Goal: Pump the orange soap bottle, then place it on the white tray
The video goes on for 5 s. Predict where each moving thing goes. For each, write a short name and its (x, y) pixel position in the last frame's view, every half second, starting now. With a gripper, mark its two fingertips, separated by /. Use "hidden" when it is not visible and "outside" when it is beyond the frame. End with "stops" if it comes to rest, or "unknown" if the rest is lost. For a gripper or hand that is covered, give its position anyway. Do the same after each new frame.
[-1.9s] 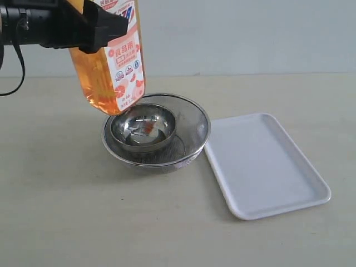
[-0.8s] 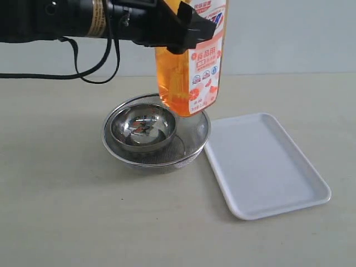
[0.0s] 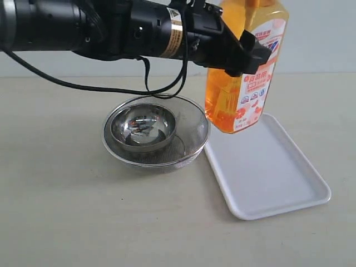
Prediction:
orange soap pump bottle: (245, 62) (258, 80) (270, 95) (276, 103) (275, 109) (276, 114) (276, 114) (275, 116) (275, 117) stops
robot's left gripper: (237, 37)/(269, 53) (264, 52)/(294, 70) (262, 78)/(288, 99) (270, 86)/(294, 108) (271, 88)/(293, 112) (271, 95)/(294, 118) (272, 95)/(295, 118) (271, 96)/(295, 118) (275, 87)/(304, 109) (277, 84)/(307, 105) (282, 56)/(315, 77)

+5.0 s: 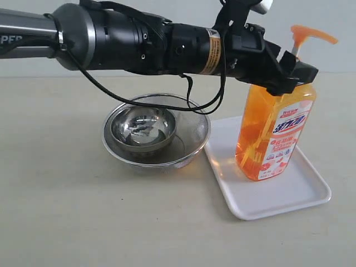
orange soap pump bottle: (276, 118) (276, 118) (276, 118) (276, 118) (276, 118) (276, 118) (276, 118) (276, 118) (276, 118) (275, 116) (273, 110)
robot's left gripper: (282, 56)/(315, 77) (276, 60)/(308, 82) (276, 54)/(299, 70) (238, 47)/(254, 58) (246, 40)/(262, 53) (274, 54)/(291, 69) (289, 52)/(307, 67) (288, 63)/(306, 78) (294, 65)/(310, 79) (293, 64)/(306, 73) (292, 55)/(308, 64)

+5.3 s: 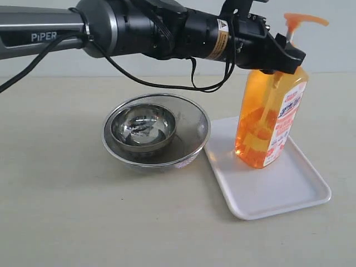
orange soap pump bottle: (272, 106) (269, 97) (263, 93) (257, 89) (257, 94) (258, 105) (260, 113) (269, 116) stops
robot's left gripper: (287, 48)/(305, 56) (304, 22)/(327, 28) (273, 29)/(297, 36) (268, 18)/(295, 22) (259, 21)/(288, 23) (251, 44)/(277, 43) (256, 56)/(283, 57) (269, 60)/(296, 62) (262, 52)/(312, 54) (265, 16)/(321, 17) outside

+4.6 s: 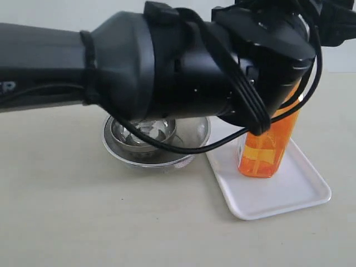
robot's left gripper: (269, 8)/(327, 10) outside (233, 1)/(236, 2) (247, 39)/(251, 41) (225, 108)/(228, 110) (195, 111)/(199, 112) (133, 89)/(136, 91) (128, 96)/(131, 97) (129, 94)/(132, 96) (134, 93)/(137, 95) (134, 93)/(137, 95)

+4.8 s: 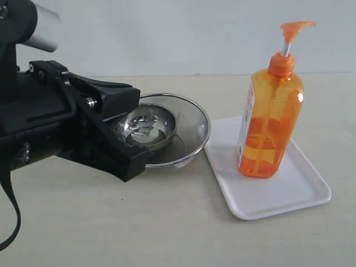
orange soap pump bottle: (271, 116) (271, 116) (271, 116) (271, 116) (271, 116) (271, 116) (270, 116) (268, 116) (264, 117) (254, 117) (254, 117)
white rectangular tray: (266, 165) (266, 165) (266, 165) (266, 165) (266, 165) (266, 165) (265, 165) (263, 165) (258, 166) (250, 167) (250, 167)
robot's left gripper: (134, 93)/(137, 95) (134, 93)/(137, 94) (134, 93)/(137, 94) (134, 91)/(138, 93) (135, 89)/(138, 91) (135, 89)/(138, 91) (135, 89)/(138, 91) (135, 89)/(138, 91) (135, 88)/(138, 90) (134, 86)/(137, 88) (130, 80)/(133, 82)
robot's right gripper: outside outside outside (354, 151)/(354, 151) (331, 169)/(331, 169) (330, 175)/(330, 175) (329, 184)/(329, 184) (322, 185)/(322, 185) (322, 191)/(322, 191) (308, 194)/(308, 194) (308, 196)/(308, 196)

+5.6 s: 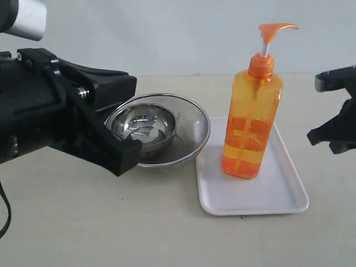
orange soap pump bottle: (253, 117) (253, 117) (253, 117) (253, 117) (253, 117) (253, 117) (253, 117) (253, 117) (253, 117) (253, 114) (249, 107)
robot's left gripper: (130, 80)/(133, 82) (166, 71)/(199, 97) (200, 57)/(230, 76) (214, 45)/(233, 55) (250, 48)/(264, 61) (243, 45)/(263, 62) (245, 62)/(264, 78) (255, 56)/(273, 69) (269, 64)/(282, 73) (267, 58)/(280, 66) (261, 51)/(276, 59)
robot's right gripper: (333, 153)/(333, 153) outside outside outside outside outside outside outside outside outside outside

